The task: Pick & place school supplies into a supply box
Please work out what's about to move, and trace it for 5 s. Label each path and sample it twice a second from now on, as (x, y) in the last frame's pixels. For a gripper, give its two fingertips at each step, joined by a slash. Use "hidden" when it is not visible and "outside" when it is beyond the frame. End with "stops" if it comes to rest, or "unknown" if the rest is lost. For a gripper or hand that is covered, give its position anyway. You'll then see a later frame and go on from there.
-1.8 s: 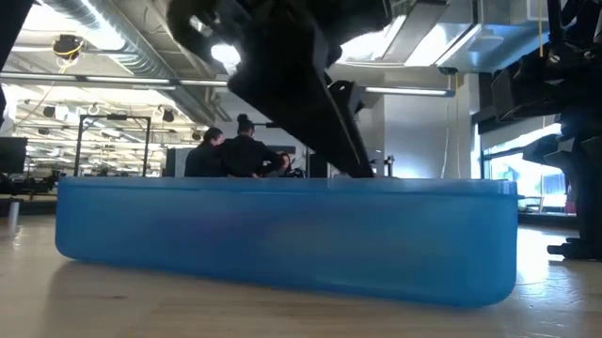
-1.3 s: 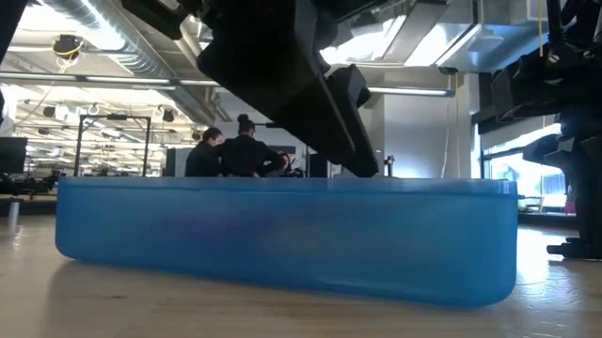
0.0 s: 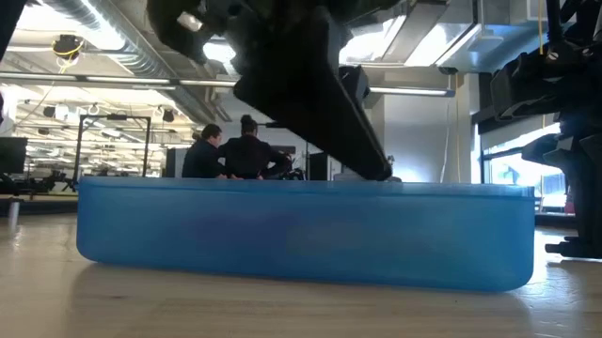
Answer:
translucent blue supply box: (306, 233) (306, 233) (295, 230) (287, 226) (285, 218) (284, 222) (283, 231) (304, 231) (357, 232) (410, 233) (419, 231)
pink-handled scissors: (303, 233) (303, 233) (320, 201) (328, 183) (306, 217) (302, 225) (296, 235) (312, 235) (351, 234) (390, 234) (399, 233)
robot's left gripper: (384, 175)/(376, 172) (378, 216)/(373, 220) (359, 216)/(355, 218) (337, 191)/(328, 192) (332, 226)/(320, 229) (336, 217)/(316, 221) (300, 147)/(286, 142) (269, 121)/(263, 118) (232, 164)/(231, 163) (228, 170)/(229, 168) (228, 193)/(230, 193)
robot's right gripper: outside/(597, 247) outside/(597, 247) outside/(596, 247) outside/(597, 247) (600, 247)/(591, 245) outside (558, 174)/(550, 174) outside/(325, 2) (283, 120)/(282, 124) (363, 198)/(359, 198) (366, 201)/(360, 199)

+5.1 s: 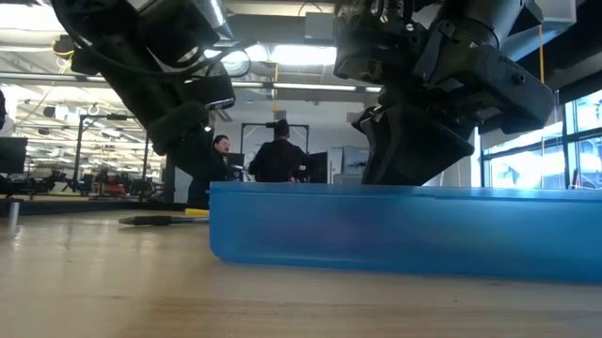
black pen: (184, 220) (184, 220) (184, 220) (183, 219) (187, 212) (196, 203) hidden hidden hidden hidden hidden
robot's left gripper: (228, 192)/(230, 193) (227, 190)/(232, 193) (218, 206)/(230, 206) (213, 224)/(220, 226) (216, 224)/(217, 224) (272, 176)/(274, 174) (364, 120)/(366, 115) (428, 164)/(432, 159) (424, 208)/(428, 204) (422, 208)/(428, 202) (401, 163)/(407, 149)
robot's right gripper: (368, 201)/(360, 199) (429, 113)/(412, 122) (451, 81)/(437, 96) (454, 84)/(439, 98) (458, 89)/(442, 103) (475, 120)/(464, 129) (505, 155)/(499, 158) (510, 157)/(502, 159) (504, 153)/(498, 157) (469, 168)/(470, 168) (450, 172)/(447, 173)

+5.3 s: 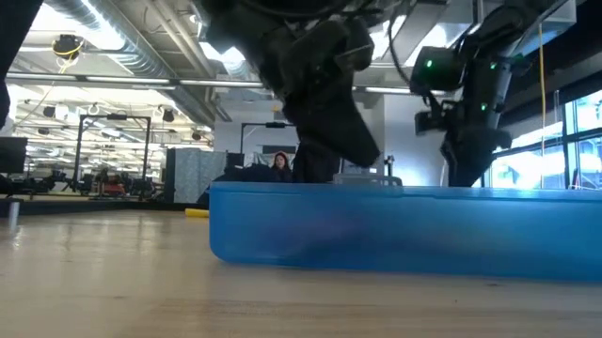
grey marker with black cap: hidden hidden hidden hidden hidden (434, 149) (417, 154) (413, 178) (424, 204) (425, 255) (423, 254)
robot's left gripper: (369, 164)/(374, 156) (358, 172)/(362, 166) (341, 182)/(343, 178) (286, 198)/(288, 196) (253, 166)/(253, 168) (215, 188)/(214, 193) (213, 191)/(213, 195) (213, 191)/(212, 195) (209, 186)/(208, 196) (208, 192)/(204, 198) (212, 194)/(206, 199)
robot's right gripper: (453, 194)/(450, 193) (476, 216)/(471, 213) (484, 229)/(479, 227) (484, 226)/(483, 226) (488, 203)/(487, 204) (479, 154)/(477, 157) (438, 128)/(435, 135) (478, 201)/(474, 207) (496, 199)/(488, 210) (498, 198)/(488, 212) (490, 200)/(480, 213)

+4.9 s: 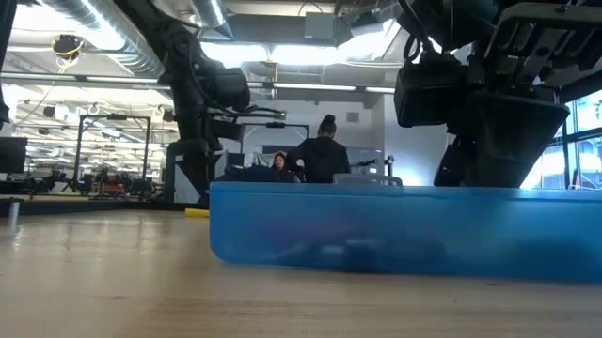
yellow highlighter: (226, 215) (226, 215) (220, 214) (246, 186) (272, 158) (300, 129) (339, 99) (373, 173) (386, 211) (378, 216) (367, 221)
robot's left gripper: (211, 192)/(206, 196) (200, 215)/(194, 220) (192, 219)/(189, 221) (191, 215)/(191, 216) (232, 184)/(231, 182) (278, 142)/(278, 139) (305, 120)/(306, 114) (334, 177)/(335, 171) (322, 234)/(324, 229) (341, 212)/(345, 202) (333, 141)/(339, 129)
robot's right gripper: (490, 200)/(481, 213) (492, 201)/(482, 213) (513, 197)/(502, 212) (477, 136)/(469, 153) (469, 172)/(468, 175) (437, 180)/(437, 181) (409, 175)/(410, 176) (408, 174)/(409, 176) (402, 172)/(403, 173) (402, 172)/(403, 173) (377, 157)/(380, 159)

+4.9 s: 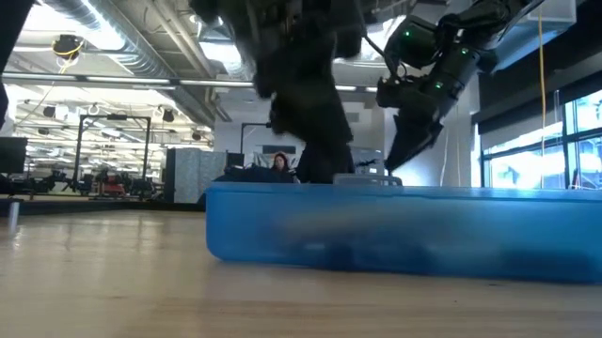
translucent blue supply box: (417, 232) (417, 232) (417, 232) (417, 232) (417, 232) (417, 232) (417, 232) (417, 232) (417, 232) (420, 232) (435, 233)
yellow highlighter: (367, 221) (367, 221) (367, 221) (367, 221) (367, 221) (367, 221) (367, 221) (367, 221) (367, 221) (369, 221) (381, 221)
orange pencil: hidden hidden hidden hidden hidden hidden hidden hidden (403, 120) (399, 145) (411, 185)
robot's left gripper: (339, 160)/(345, 144) (301, 144)/(304, 136) (281, 153)/(285, 148) (287, 140)/(291, 137) (287, 141)/(291, 138) (287, 142)/(290, 139) (286, 142)/(290, 140) (284, 145)/(288, 144) (275, 159)/(278, 159) stops
robot's right gripper: (386, 162)/(387, 164) (371, 152)/(373, 154) (368, 149)/(372, 154) (363, 179)/(369, 181) (357, 205)/(363, 204) (363, 219)/(368, 218) (368, 219)/(369, 219) (365, 154)/(366, 156) (308, 24)/(307, 30) (286, 89)/(287, 96) (301, 146)/(302, 151)

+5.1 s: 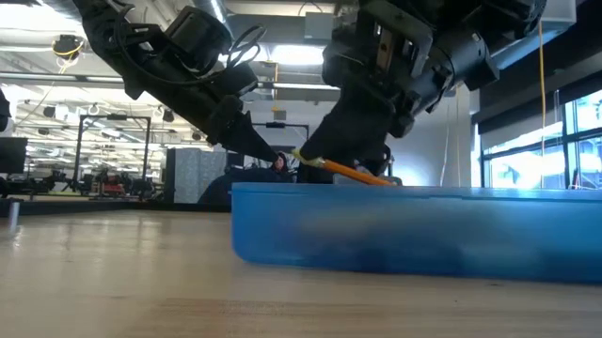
translucent blue supply box: (438, 233) (449, 233) (455, 233) stops
yellow highlighter: (384, 221) (392, 221) (397, 221) stops
robot's left gripper: (275, 160)/(277, 160) (275, 159)/(278, 159) (299, 132)/(301, 131) (320, 174)/(320, 175) (316, 193)/(315, 194) (307, 198)/(306, 201) (316, 188)/(313, 191) (325, 188)/(320, 191) (331, 214)/(327, 218) (318, 221)/(315, 222) (313, 221)/(313, 221)
robot's right gripper: (301, 145)/(302, 151) (318, 143)/(316, 161) (380, 70)/(373, 90) (404, 118)/(403, 126) (400, 127)/(400, 132) (401, 127)/(401, 133) (402, 129)/(402, 135) stops

